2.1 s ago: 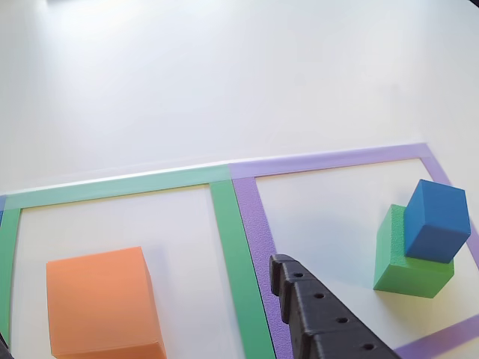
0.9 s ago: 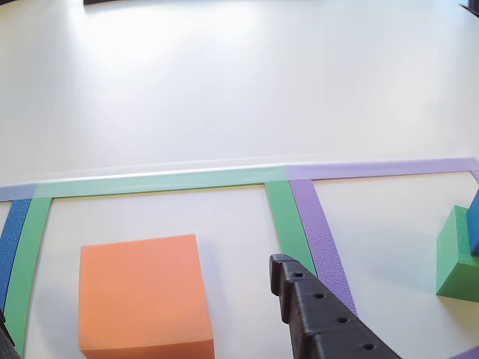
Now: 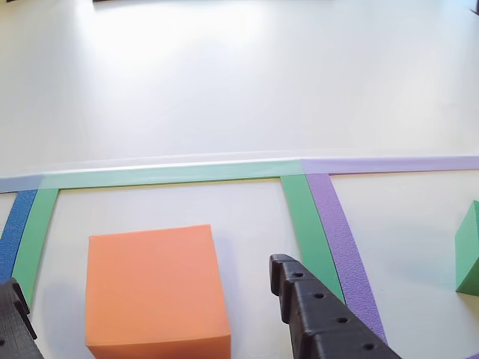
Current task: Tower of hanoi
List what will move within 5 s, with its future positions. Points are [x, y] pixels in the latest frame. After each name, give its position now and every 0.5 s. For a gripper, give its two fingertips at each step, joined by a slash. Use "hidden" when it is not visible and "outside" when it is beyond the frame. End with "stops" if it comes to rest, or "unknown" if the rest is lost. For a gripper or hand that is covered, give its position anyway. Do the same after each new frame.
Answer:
orange cube: [157, 297] [173, 294] [191, 289] [206, 284] stops
small blue cube: hidden hidden hidden hidden hidden hidden [418, 233] [440, 214] hidden hidden hidden
green cube: [470, 253] [474, 256] [476, 258] [477, 269] [477, 318] [443, 322] [402, 237] [425, 217] hidden hidden hidden
black robot gripper: [12, 280]/[278, 257] [51, 268]/[278, 257] [94, 263]/[278, 257] [128, 258]/[278, 257] stops

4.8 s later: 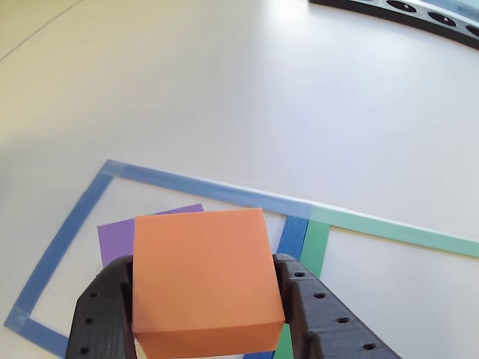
orange cube: [206, 283] [206, 283] [206, 283] [206, 283] [204, 283] [195, 282] hidden [109, 287] [56, 252] [10, 272] hidden
small blue cube: hidden hidden hidden hidden hidden hidden hidden hidden [313, 220] [216, 192] [158, 220]
green cube: hidden hidden hidden hidden hidden hidden hidden [418, 312] [306, 226] [214, 199] [162, 231]
black robot gripper: [129, 258]/[278, 257] [129, 258]/[278, 257] [129, 258]/[278, 257] [129, 258]/[278, 257] [116, 260]/[278, 257] [62, 267]/[278, 257] [121, 265]/[278, 257] [225, 260]/[278, 257] [228, 260]/[278, 257] [187, 259]/[278, 257] [96, 264]/[278, 257]

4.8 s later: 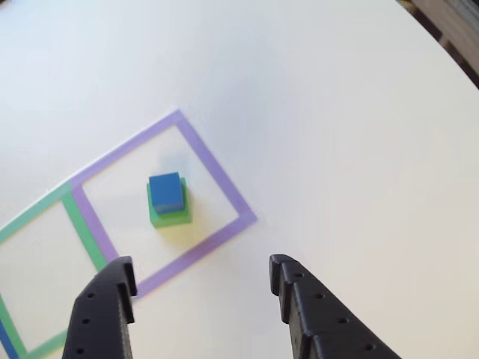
small blue cube: [166, 193] [147, 260] [137, 296] [139, 286] [165, 292] [193, 300] [206, 303] [219, 286] [228, 295] [233, 294] [236, 293]
green cube: [168, 202] [152, 273] [143, 316] [145, 316] [169, 324] [193, 334] [204, 337] [215, 320] [234, 329] [237, 329] [246, 327]
black robot gripper: [127, 258]/[278, 257] [51, 273]/[278, 257] [4, 282]/[278, 257] [3, 284]/[278, 257] [2, 284]/[278, 257] [3, 284]/[278, 257] [35, 273]/[278, 257] [71, 265]/[278, 257] [137, 257]/[278, 257] [177, 257]/[278, 257] [189, 257]/[278, 257]

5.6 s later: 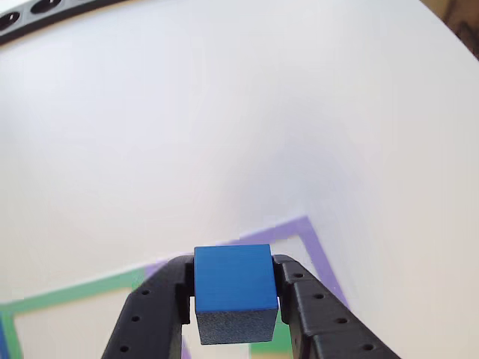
orange cube: hidden [13, 196] [28, 174] hidden hidden hidden hidden hidden [2, 332] [1, 248] hidden
small blue cube: [236, 293] [236, 293] [236, 293] [236, 293] [236, 293] [235, 294] [235, 294] hidden hidden [102, 221] [21, 247]
green cube: [278, 328] [294, 132] [340, 147] [401, 221] [450, 281] hidden hidden hidden [376, 302] [257, 160] [135, 144]
black robot gripper: [189, 257]/[278, 257] [189, 257]/[278, 257] [189, 257]/[278, 257] [189, 257]/[278, 257] [184, 257]/[278, 257] [161, 258]/[278, 257] [137, 258]/[278, 257] [159, 259]/[278, 257] [212, 259]/[278, 257] [205, 261]/[278, 257] [78, 267]/[278, 257]

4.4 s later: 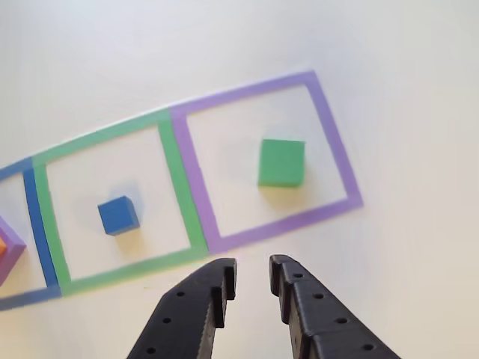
small blue cube: [118, 215] [38, 242] hidden hidden hidden hidden hidden hidden hidden hidden hidden
green cube: [281, 163] [159, 147] [112, 177] [117, 239] [126, 290] [160, 297] [186, 303] [202, 303] [211, 297] [219, 292] [221, 291]
black robot gripper: [231, 260]/[278, 257] [103, 266]/[278, 257] [39, 275]/[278, 257] [17, 286]/[278, 257] [0, 295]/[278, 257] [0, 295]/[278, 257] [25, 282]/[278, 257] [67, 267]/[279, 257] [107, 262]/[280, 257] [148, 258]/[281, 257] [156, 257]/[281, 257]

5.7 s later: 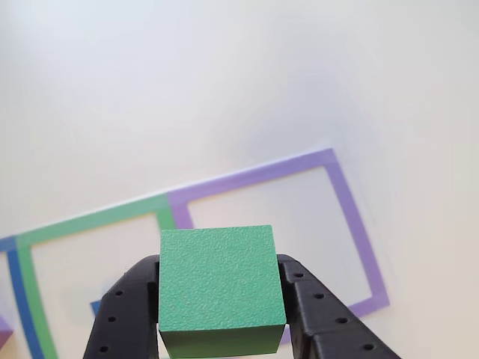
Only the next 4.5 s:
orange cube: hidden hidden hidden [152, 215] [185, 265] [213, 307] [221, 321] [207, 317] [194, 307] [182, 297]
small blue cube: [114, 317] [197, 303] [281, 290] [347, 279] hidden hidden hidden hidden hidden hidden
green cube: [221, 291] [221, 291] [221, 291] [221, 291] [221, 291] [221, 291] [221, 291] [207, 288] [193, 287] [179, 287]
black robot gripper: [156, 257]/[281, 257] [156, 257]/[281, 257] [156, 257]/[281, 257] [156, 257]/[281, 257] [156, 257]/[281, 257] [156, 257]/[281, 257] [156, 257]/[281, 257] [115, 260]/[279, 257] [147, 260]/[278, 257] [200, 260]/[278, 257]

